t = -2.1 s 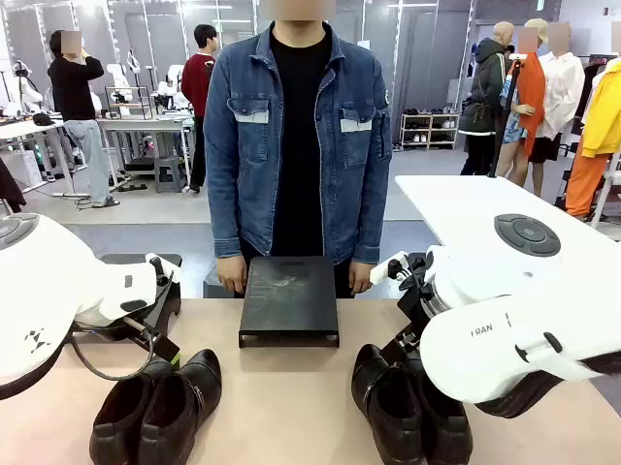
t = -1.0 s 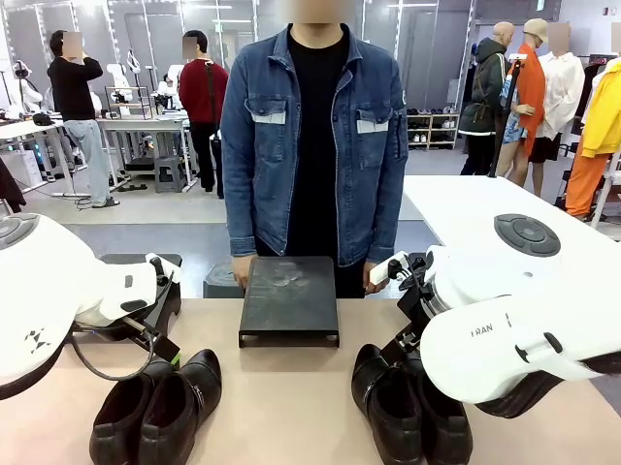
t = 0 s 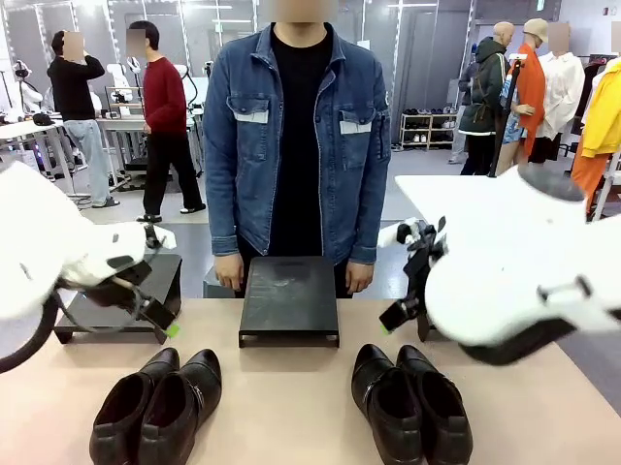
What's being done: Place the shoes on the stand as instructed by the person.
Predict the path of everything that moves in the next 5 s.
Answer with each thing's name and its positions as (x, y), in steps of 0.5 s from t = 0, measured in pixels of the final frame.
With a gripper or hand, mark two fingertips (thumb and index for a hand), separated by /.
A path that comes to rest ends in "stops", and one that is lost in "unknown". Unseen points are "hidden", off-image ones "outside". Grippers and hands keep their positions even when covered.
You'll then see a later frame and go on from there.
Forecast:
hand on the left: (241, 282)/(237, 290) (240, 283)/(236, 291) (239, 284)/(235, 292) (236, 271)/(233, 279) (222, 200)/(221, 209) (214, 152)/(217, 162) (232, 193)/(238, 206) (250, 233)/(259, 251) (261, 227)/(264, 248) (271, 222)/(272, 245) (270, 220)/(269, 242)
hand on the right: (347, 285)/(349, 294) (348, 285)/(350, 294) (349, 286)/(351, 294) (348, 285)/(351, 293) (341, 281)/(343, 288) (336, 279)/(338, 285) (336, 281)/(339, 289) (337, 284)/(340, 292) (344, 283)/(346, 292) (361, 282)/(364, 289) (358, 285)/(360, 293)
robot's left gripper: (173, 332)/(144, 315) (126, 296)/(113, 299) outside/(9, 308) outside outside outside outside outside outside outside outside
robot's right gripper: (420, 311)/(384, 329) (438, 300)/(408, 298) (545, 316)/(540, 288) outside outside stops

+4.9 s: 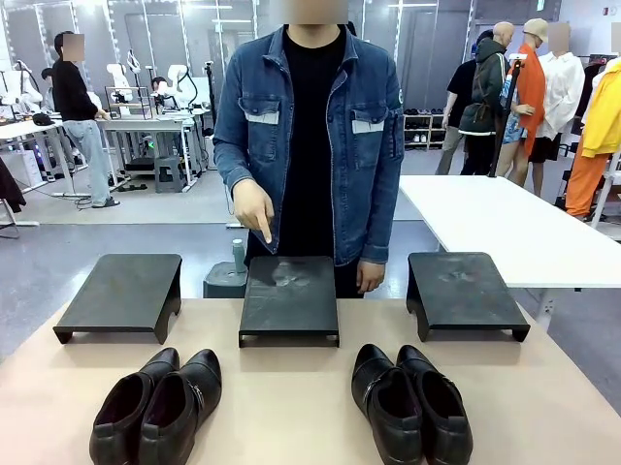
robot's left gripper: outside (6, 275)/outside (107, 320)/(64, 325) (147, 361)/(94, 357) (159, 366)/(104, 365) (159, 366)/(105, 365) (162, 374)/(107, 373) (173, 392)/(120, 391) (177, 402)/(125, 402) (153, 416)/(150, 416) (155, 416)/(149, 416)

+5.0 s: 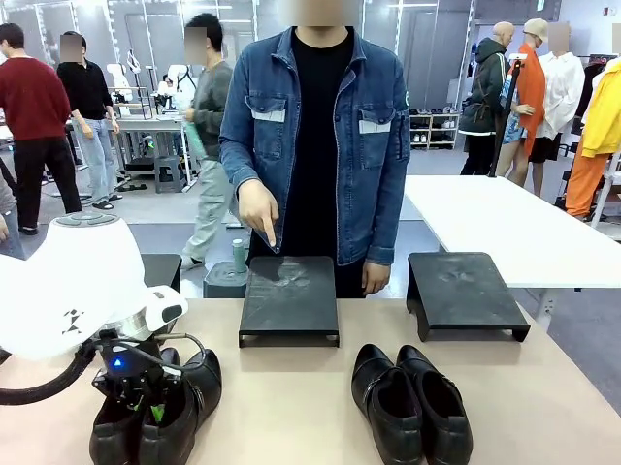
pair of black leather shoes: (156, 409) (158, 402) (173, 338) (224, 304) (266, 278) (268, 281) (270, 282) (277, 279) (283, 277) (286, 280) (289, 284)
hand on the left: (277, 222)/(274, 246) (276, 222)/(272, 246) (278, 219)/(276, 242) (285, 214)/(281, 235) (291, 210)/(286, 230) (292, 209)/(286, 229) (292, 206)/(286, 227) (293, 198)/(287, 220) (293, 189)/(288, 213) stops
hand on the right: (363, 287)/(365, 294) (364, 285)/(366, 293) (366, 284)/(368, 292) (372, 281)/(374, 288) (377, 278)/(379, 286) (378, 277)/(379, 285) (379, 277)/(380, 284) (379, 279)/(380, 286) stops
robot's left gripper: (155, 416)/(149, 416) (154, 404)/(150, 404) (168, 341)/(164, 341) (246, 295)/(242, 295) (268, 280)/(264, 281) (268, 285)/(265, 286) (269, 285)/(265, 285) (278, 277)/(274, 278) (286, 278)/(282, 278) (286, 285)/(283, 285) (299, 283)/(277, 284)

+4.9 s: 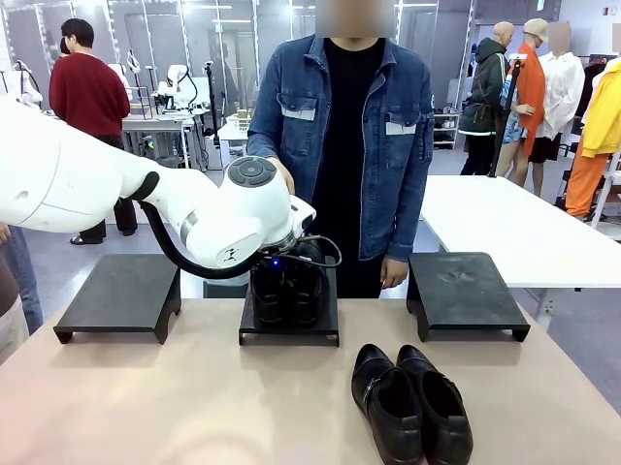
hand on the left: (293, 192)/(288, 214) (292, 189)/(286, 212) (272, 213)/(267, 230) (262, 236)/(257, 249) (253, 259)/(248, 268) (243, 278)/(238, 284) (236, 284)/(230, 289) (229, 282)/(223, 288) (235, 267)/(228, 274) (243, 250)/(236, 256) (180, 145)/(178, 152)
hand on the right: (381, 281)/(383, 289) (382, 282)/(384, 290) (384, 283)/(386, 291) (372, 283)/(374, 291) (361, 284)/(363, 291) (349, 284)/(351, 292) (344, 283)/(346, 291) (343, 285)/(346, 293) (353, 288)/(357, 295) (366, 290)/(369, 297) (352, 287)/(355, 294)
robot's left gripper: (295, 284)/(280, 285) (301, 276)/(279, 277) (299, 267)/(259, 269) (266, 269)/(225, 268) (208, 304)/(165, 300) (205, 309)/(162, 308) (207, 308)/(164, 306) (190, 298)/(149, 303) outside outside outside

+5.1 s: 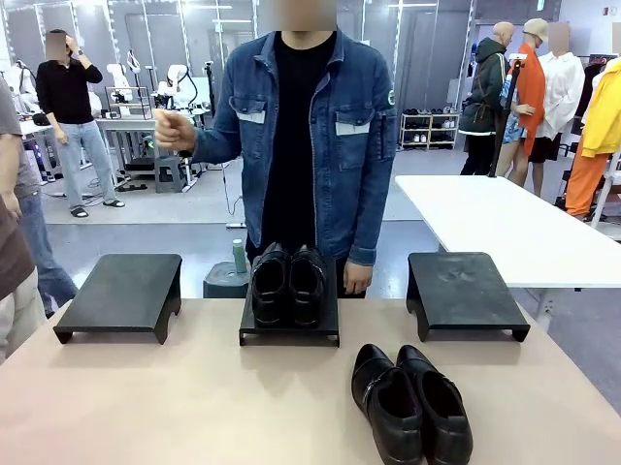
hand on the left: (158, 112)/(157, 119) (170, 222)/(141, 230) (177, 228)/(146, 242) (178, 226)/(146, 239) (181, 221)/(148, 233) (185, 219)/(150, 232) (188, 217)/(153, 229) (190, 217)/(154, 230) (192, 217)/(156, 229) (193, 217)/(158, 230) (196, 219)/(161, 231)
hand on the right: (345, 286)/(348, 294) (341, 283)/(343, 291) (343, 283)/(347, 291) (344, 285)/(348, 294) (349, 286)/(351, 294) (368, 284)/(371, 293) (370, 286)/(372, 294) (372, 287)/(375, 294) (375, 288)/(376, 295) stops
robot's right gripper: outside outside outside outside outside outside (615, 268)/(603, 238) (546, 269)/(516, 252) (530, 281)/(491, 268) (610, 278)/(578, 257) outside

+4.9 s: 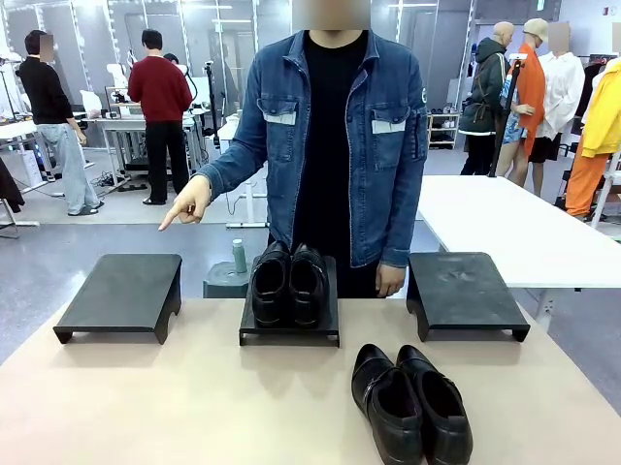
hand on the left: (195, 218)/(159, 231) (202, 221)/(169, 234) (206, 222)/(173, 236) (203, 220)/(170, 233) (201, 219)/(168, 232) stops
robot's left gripper: outside outside outside/(5, 275) (131, 273)/(125, 307) (198, 298)/(177, 316) (192, 294)/(174, 313) (334, 276)/(284, 293) (431, 334)/(368, 337) (435, 332)/(372, 334) (442, 339)/(379, 342) (454, 374)/(397, 380)

